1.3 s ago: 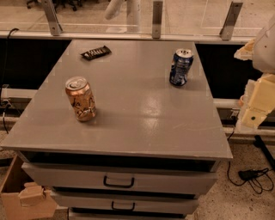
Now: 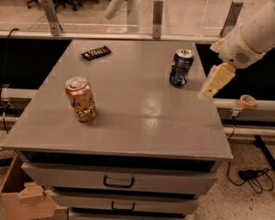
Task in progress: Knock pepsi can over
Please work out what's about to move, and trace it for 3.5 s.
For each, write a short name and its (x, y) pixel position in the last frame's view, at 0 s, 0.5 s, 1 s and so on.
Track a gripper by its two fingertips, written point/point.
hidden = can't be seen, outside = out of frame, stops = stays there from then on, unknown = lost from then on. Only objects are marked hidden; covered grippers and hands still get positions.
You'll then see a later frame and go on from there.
blue pepsi can: (181, 67) (181, 67) (181, 67) (175, 68) (158, 72) (140, 75) stops
robot gripper: (202, 96)/(211, 47) (188, 90)/(200, 49) (180, 88)/(190, 54) (169, 88)/(177, 53) (159, 85)/(163, 46) (152, 81)/(153, 37) (163, 77)/(166, 31) (185, 69)/(193, 20)

